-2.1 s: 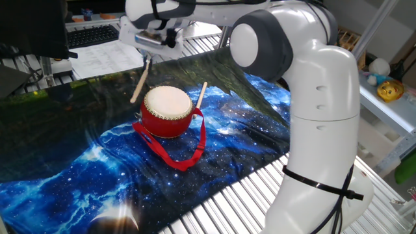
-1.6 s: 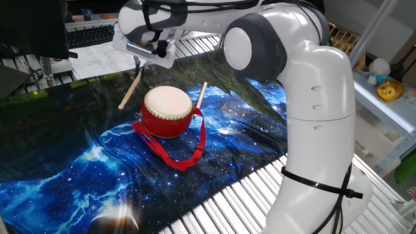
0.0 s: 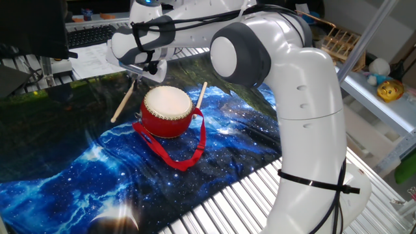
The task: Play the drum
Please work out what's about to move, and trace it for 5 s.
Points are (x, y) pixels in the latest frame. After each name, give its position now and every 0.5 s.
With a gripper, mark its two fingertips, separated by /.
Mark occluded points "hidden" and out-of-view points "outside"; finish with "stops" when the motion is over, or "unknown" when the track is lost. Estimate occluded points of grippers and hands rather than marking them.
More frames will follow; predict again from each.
wooden drumstick: (124, 103) (124, 105) (124, 107) (124, 108) (124, 108) (124, 108) (125, 109) stops
gripper: (133, 89)/(131, 89) (132, 93)/(130, 92) (131, 94)/(129, 94) (131, 94)/(129, 94) (131, 94)/(129, 94) (131, 94)/(129, 94) (130, 96)/(129, 95) stops

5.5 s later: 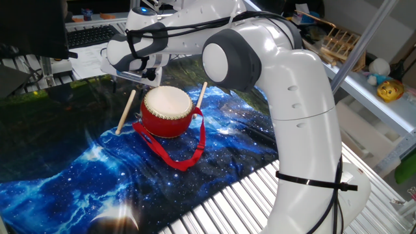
gripper: (128, 96)/(126, 96) (138, 100)/(116, 95) (140, 100)/(117, 96) (140, 97)/(117, 93) (144, 90)/(120, 86) (152, 85)/(129, 83) (153, 84)/(129, 82) (153, 84)/(129, 82) (153, 84)/(129, 82) (153, 84)/(129, 83) (157, 77)/(133, 76)

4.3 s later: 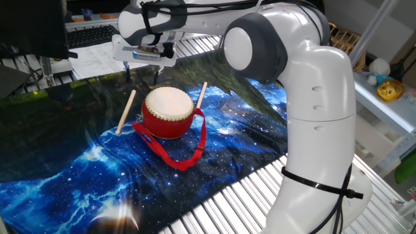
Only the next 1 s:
gripper: (153, 84)/(129, 82) (155, 81)/(131, 80) (165, 75)/(141, 75)

